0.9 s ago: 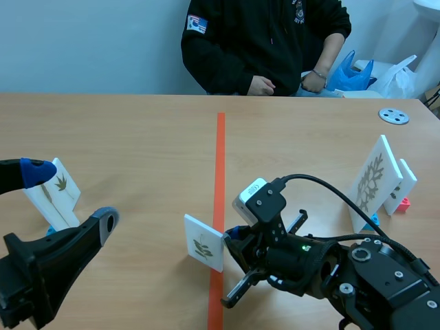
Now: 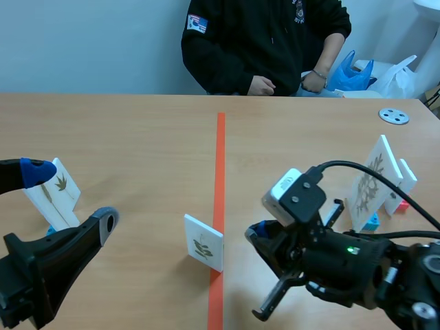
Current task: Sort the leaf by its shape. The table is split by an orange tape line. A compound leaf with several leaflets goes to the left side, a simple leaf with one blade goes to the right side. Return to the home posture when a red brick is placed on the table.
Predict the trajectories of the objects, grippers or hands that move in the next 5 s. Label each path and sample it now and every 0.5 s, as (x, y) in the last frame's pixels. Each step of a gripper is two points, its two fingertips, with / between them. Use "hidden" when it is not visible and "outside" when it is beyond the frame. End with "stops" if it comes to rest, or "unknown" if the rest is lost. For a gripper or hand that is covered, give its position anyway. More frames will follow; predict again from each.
white card with compound leaf on green brick: (204, 243) (204, 243) (204, 243) (204, 243) (204, 243) (204, 243) (201, 246) (201, 239) (238, 199) (332, 200) (340, 214)
robot's right gripper: (247, 233)/(248, 232) (329, 218)/(329, 218) (411, 222)/outside (365, 232)/(429, 187) (289, 253)/(337, 206) (204, 261)/(249, 218) (170, 274)/(206, 240) (191, 253)/(194, 251) (232, 200)/(235, 198) (326, 196)/(329, 195) (338, 211)/(341, 210)

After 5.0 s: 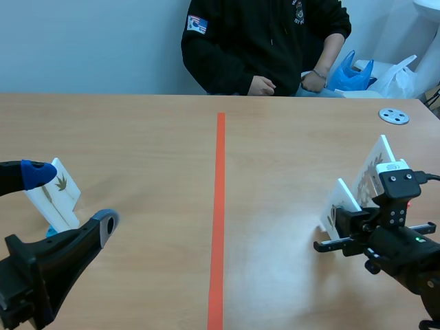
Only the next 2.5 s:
robot's right gripper: (338, 211)/(341, 210) (330, 208)/(350, 206) (313, 167)/(346, 163) (333, 151)/(398, 133) (332, 233)/(398, 194) (331, 220)/(398, 182)

